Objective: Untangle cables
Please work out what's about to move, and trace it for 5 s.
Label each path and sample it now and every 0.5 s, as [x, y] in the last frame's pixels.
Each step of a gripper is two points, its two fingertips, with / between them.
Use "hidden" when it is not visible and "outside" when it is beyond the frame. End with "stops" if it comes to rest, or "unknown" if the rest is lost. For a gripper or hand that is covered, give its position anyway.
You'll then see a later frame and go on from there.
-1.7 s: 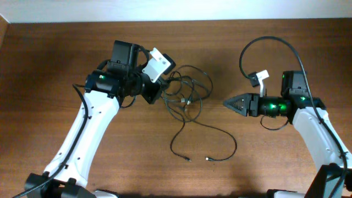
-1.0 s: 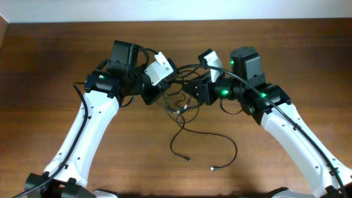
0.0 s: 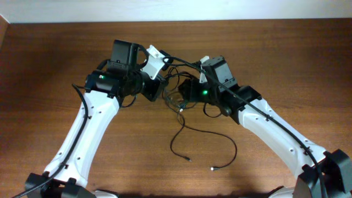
thick black cable: [177, 93] [187, 100] [191, 102] [189, 100] [189, 100] [199, 93] [199, 98] [197, 99] [196, 100] stops
long thin black cable: [199, 116] [206, 122] [209, 125] [206, 124] [206, 124] [206, 122] [206, 122] [207, 124] stops
thin black USB cable: [180, 106] [185, 110] [188, 112] [187, 111] [187, 111] [191, 108] [191, 108] [192, 108] stops
robot's left gripper: [167, 83]/[167, 83] [172, 85]/[172, 85] [185, 88]/[185, 88] [184, 82]/[184, 82] [186, 83]/[186, 83] [184, 84]/[184, 84] [179, 75]/[188, 88] [155, 60]/[178, 68] [184, 73]/[190, 82] [195, 76]/[197, 80] [194, 78]/[194, 78]
robot's right gripper: [180, 88]/[192, 89] [202, 82]/[202, 82] [205, 94]/[205, 94] [222, 90]/[234, 90] [203, 90]/[212, 82] [216, 73]/[216, 73] [207, 81]/[207, 81] [210, 84]/[210, 84] [208, 85]/[209, 85] [205, 88]/[205, 88] [214, 92]/[214, 92]

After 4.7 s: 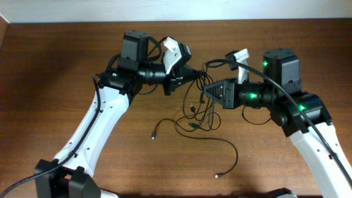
thick black cable: [198, 100] [197, 105] [196, 109] [189, 103] [178, 89] [170, 87] [162, 86] [155, 84] [157, 88] [159, 69] [157, 86]
long thin black cable: [208, 124] [206, 128] [203, 132] [201, 131] [198, 125] [193, 120] [188, 114] [183, 109] [184, 110] [221, 100] [241, 114]
thin black USB cable: [194, 108] [194, 111] [195, 114] [192, 112] [187, 106] [180, 102] [173, 98] [166, 95] [169, 98] [212, 88] [234, 101]
robot's left gripper: [199, 75]/[199, 75] [186, 79]/[186, 79] [191, 88]/[191, 88] [194, 101]/[194, 101] [171, 71]/[171, 71] [159, 72]/[159, 72] [146, 66]/[146, 66] [137, 61]/[137, 61] [142, 65]/[142, 65] [99, 66]/[99, 66] [36, 82]/[36, 82]
robot's right gripper: [203, 90]/[204, 90] [212, 92]/[213, 92] [210, 89]/[221, 89] [209, 91]/[230, 100] [204, 87]/[216, 92] [199, 70]/[199, 70] [221, 85]/[229, 85] [182, 88]/[192, 83] [183, 67]/[183, 67] [296, 62]/[297, 62] [334, 78]/[334, 78]

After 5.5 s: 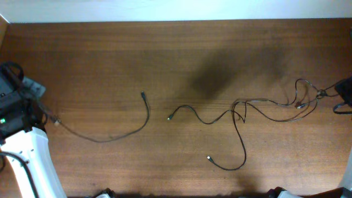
thick black cable: [99, 125] [77, 91] [54, 113] [67, 122] [83, 137] [86, 140] stops
long thin black cable: [263, 118] [257, 118] [252, 118] [245, 119] [235, 121] [221, 120] [217, 121] [217, 121] [217, 121] [214, 118] [209, 111]
thin black USB cable: [259, 107] [246, 107] [239, 108] [231, 108] [222, 108] [208, 104] [203, 105] [204, 105] [204, 105] [202, 105] [197, 104]
robot's left gripper: [24, 86]/[24, 86] [1, 39]/[1, 39] outside [30, 145]/[30, 140] [19, 129]/[26, 99] [88, 75]/[101, 68] [155, 54]/[174, 67] [184, 61]/[202, 78] [191, 66]/[203, 88] [209, 67]/[209, 67] [180, 48]/[180, 48]
robot's right gripper: [349, 89]/[349, 89] [308, 81]/[308, 81] [281, 79]/[281, 79] [279, 81]/[279, 81] [244, 81]/[244, 81] [217, 63]/[217, 63] [211, 72]/[211, 71] [211, 72]/[211, 72] [211, 69]/[211, 69] [210, 70]/[210, 70] [208, 80]/[232, 78]

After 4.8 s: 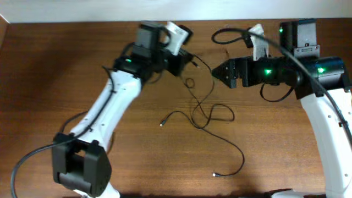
long thin black cable: [212, 115] [204, 105] [196, 95] [192, 91] [184, 91] [175, 89] [130, 55] [58, 29] [52, 59] [22, 79] [32, 77]
thin black USB cable: [201, 105] [192, 103] [184, 101] [179, 101] [180, 118] [189, 128] [229, 113] [264, 125] [259, 125] [254, 124] [254, 124]
robot's left gripper: [193, 58]/[193, 58] [174, 42]/[174, 41] [174, 42]/[174, 42] [175, 42]/[175, 42] [165, 38]/[167, 35] [152, 29]/[152, 29] outside outside outside outside [26, 90]/[32, 66]
robot's right gripper: [214, 73]/[235, 69] [176, 91]/[196, 76] [180, 72]/[180, 72] [169, 75]/[183, 60] [179, 100]/[180, 100] [222, 109]/[222, 109] [326, 111]/[326, 111] [337, 122]/[337, 122] [320, 114]/[320, 114] [297, 101]/[297, 101] [297, 106]/[297, 106]

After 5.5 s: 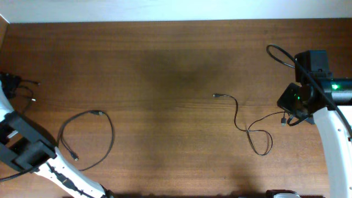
long thin black cable: [22, 96] [23, 78] [24, 77] [36, 90] stops
thin black USB cable: [253, 125] [252, 126] [251, 126] [249, 125] [215, 117] [222, 109] [222, 109] [226, 113] [197, 84] [162, 62] [140, 60]
robot's left gripper: outside/[11, 87] [10, 81]/[21, 55] [46, 88]/[43, 59] [46, 85]/[44, 56] [89, 66]/[103, 47] [157, 70]/[182, 68] [204, 87]/[227, 98] [216, 104]/[232, 114] [199, 82]/[199, 82] [106, 37]/[106, 37] [96, 54]/[115, 45]
robot's right gripper: [293, 108]/[293, 108] [290, 107]/[290, 107] [288, 109]/[288, 109] [264, 97]/[264, 97] [216, 91]/[230, 88] [272, 79]/[302, 92] [301, 89]/[332, 109] [301, 89]/[332, 109] [301, 89]/[331, 109] [294, 89]/[323, 107] [287, 86]/[315, 104]

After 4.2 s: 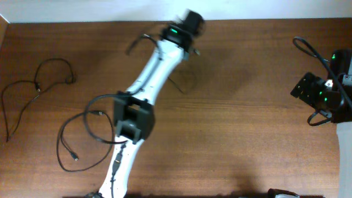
thin black USB cable: [176, 63] [153, 61] [130, 59] [112, 58] stops
robot's left gripper: [168, 49]/[168, 49] [99, 39]/[99, 39] [86, 47]/[109, 38] [49, 31]/[80, 14] [7, 48]/[52, 25] outside/[46, 127] outside outside stops
robot's right gripper: [301, 89]/[331, 109] [289, 86]/[317, 105] [287, 86]/[315, 104] [297, 93]/[329, 110] [308, 133]/[344, 152] [300, 157]/[336, 172] [297, 156]/[334, 170] [259, 112]/[290, 109] [253, 119]/[283, 114] [254, 120]/[282, 118] [254, 120]/[283, 118]

